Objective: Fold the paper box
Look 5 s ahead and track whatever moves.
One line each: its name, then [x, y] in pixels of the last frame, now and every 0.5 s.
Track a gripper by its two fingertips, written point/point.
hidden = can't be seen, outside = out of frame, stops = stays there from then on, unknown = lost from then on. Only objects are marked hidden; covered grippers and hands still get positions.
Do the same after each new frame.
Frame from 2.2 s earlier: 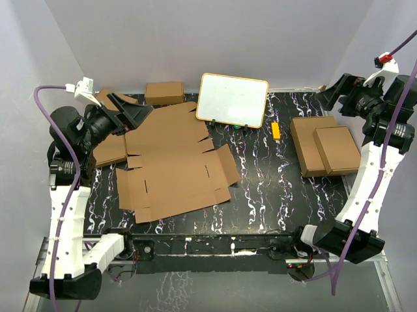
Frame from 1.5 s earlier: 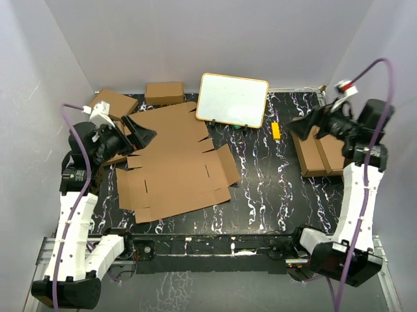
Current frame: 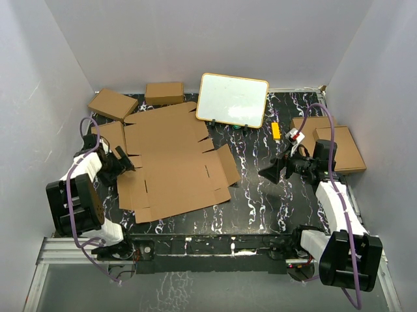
unfolded cardboard box blank: [173, 162] [177, 162] [180, 161] [171, 158] [170, 150] [177, 151] [184, 157] [186, 158] [193, 162] [206, 174] [217, 169]
robot's left gripper: [118, 183]/[134, 170] [129, 176]/[131, 174] [134, 167]/[134, 167] [125, 163]/[125, 163] [127, 141]/[127, 140] [139, 137]/[139, 136] [146, 144]/[146, 144] [147, 144]/[148, 144] [150, 152]/[150, 152] [139, 165]/[149, 159] [148, 174]/[157, 162]
robot's right gripper: [259, 171]/[270, 160] [262, 168]/[274, 158] [262, 162]/[271, 153] [253, 165]/[261, 159] [251, 163]/[260, 158] [241, 162]/[249, 159] [237, 158]/[246, 156] [233, 158]/[239, 158] [236, 159]/[236, 159] [252, 152]/[252, 151] [264, 120]/[265, 119]

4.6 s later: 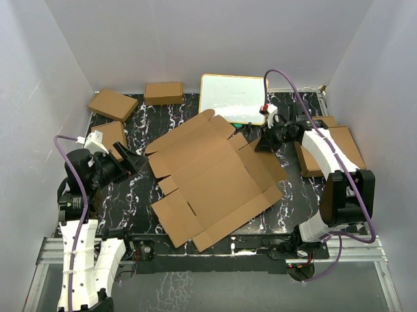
unfolded cardboard box blank: [210, 177] [219, 167] [227, 158] [226, 159] [224, 155] [217, 151] [210, 156] [211, 161] [211, 166] [210, 170] [208, 169]
robot's left gripper: [134, 166]/[147, 158] [152, 174]/[159, 161] [158, 172]/[161, 157] [169, 165]/[170, 150] [171, 154]/[171, 153] [162, 136]/[162, 136] [166, 136]/[166, 137] [169, 141]/[170, 142] [175, 144]/[175, 145] [176, 144]/[177, 145] [160, 131]/[176, 150]
robot's right gripper: [255, 149]/[256, 148] [265, 121]/[266, 120] [265, 123]/[266, 122] [264, 123]/[265, 122] [264, 125]/[265, 124] [260, 128]/[264, 124] [252, 126]/[262, 110] [244, 124]/[246, 99] [232, 121]/[232, 98] [228, 113]/[227, 108] [231, 113]/[231, 112]

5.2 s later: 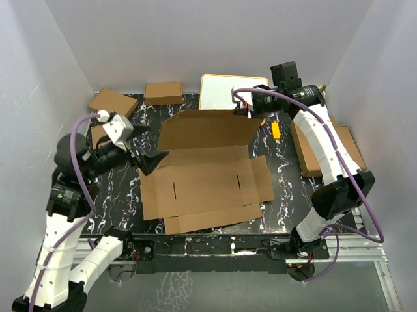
unfolded cardboard box blank: [207, 168] [207, 168] [207, 168] [212, 170] [211, 167] [210, 167] [208, 168] [203, 167] [205, 163] [203, 156] [204, 155]
robot's left gripper: [151, 126]/[169, 148] [165, 119]/[181, 130] [175, 119]/[186, 129] [185, 123]/[186, 124] [175, 134]/[175, 135] [166, 149]/[167, 149] [163, 151]/[164, 151] [157, 156]/[158, 156] [162, 144]/[163, 144] [162, 139]/[163, 139] [164, 138]/[164, 139]
robot's right gripper: [233, 113]/[233, 111] [234, 116]/[234, 115] [234, 116]/[233, 115] [234, 116]/[234, 114] [250, 120]/[258, 95] [271, 162]/[282, 154] [274, 165]/[288, 159] [267, 169]/[278, 161] [266, 170]/[278, 162] [265, 168]/[273, 164] [263, 170]/[265, 169]

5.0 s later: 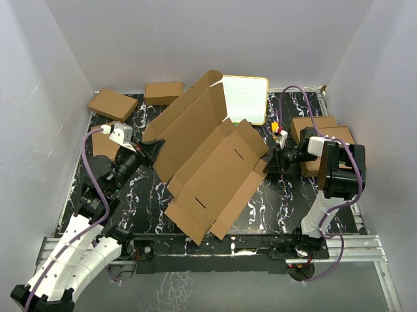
unfolded cardboard box blank: [205, 155] [205, 145] [210, 140] [210, 132] [212, 123] [215, 122] [214, 120] [212, 116] [214, 116] [218, 115] [220, 115]
robot's left gripper: [164, 138]/[164, 139] [166, 133]/[167, 133] [175, 126]/[175, 126] [173, 102]/[173, 103] [178, 105]/[178, 106] [180, 101]/[180, 101] [174, 96]/[174, 96] [172, 95]/[173, 95] [174, 96]/[175, 96] stops
robot's right gripper: [264, 170]/[265, 169] [266, 154]/[267, 153] [267, 155]/[274, 145] [289, 88]/[294, 84] [277, 98]/[280, 94] [270, 104]/[273, 100] [265, 111]/[266, 106] [257, 117]/[259, 110] [255, 120]/[256, 108] [255, 120]/[255, 109] [256, 116]/[256, 110]

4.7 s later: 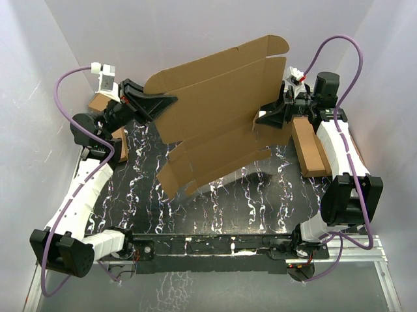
unfolded cardboard box blank: [220, 115] [220, 116] [221, 119] [222, 124] [222, 124] [214, 118] [203, 110] [202, 109] [203, 107] [206, 91] [211, 88]
robot's left gripper: [177, 95]/[177, 95] [176, 93]/[176, 94] [173, 91]/[175, 97] [168, 92]/[172, 98] [173, 100]/[173, 101] [170, 98]/[171, 99] [162, 89]/[162, 90] [162, 88]/[162, 88] [161, 87]/[161, 87] [154, 73]/[154, 73] [155, 68]/[155, 69]
robot's right gripper: [255, 119]/[255, 108] [256, 114]/[256, 111] [257, 116]/[257, 115] [257, 118]/[257, 116] [258, 118]/[258, 117] [265, 121]/[267, 106] [289, 138]/[298, 133] [270, 147]/[273, 145] [274, 139]/[276, 139] [283, 125]/[285, 124] [282, 118]/[283, 117]

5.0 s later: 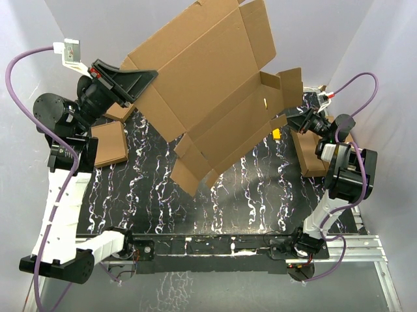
unfolded cardboard box blank: [212, 88] [211, 88] [213, 81] [215, 73] [215, 61] [212, 52] [214, 68] [220, 48] [212, 14] [215, 14] [206, 15]
robot's left gripper: [155, 68]/[155, 68] [156, 67]/[156, 67] [159, 67]/[160, 67] [158, 59]/[158, 59] [153, 53]/[153, 54] [148, 47]/[148, 47] [151, 50]/[151, 51] [164, 20]/[164, 21] outside outside outside
robot's right gripper: [282, 118]/[283, 118] [280, 124]/[280, 124] [274, 125]/[274, 126] [275, 119]/[275, 118] [277, 111]/[279, 106] [282, 94]/[283, 90] [291, 81]/[300, 73] [335, 82]/[353, 72] [349, 76]/[365, 67] [355, 51]/[370, 37] [342, 69]/[357, 50]

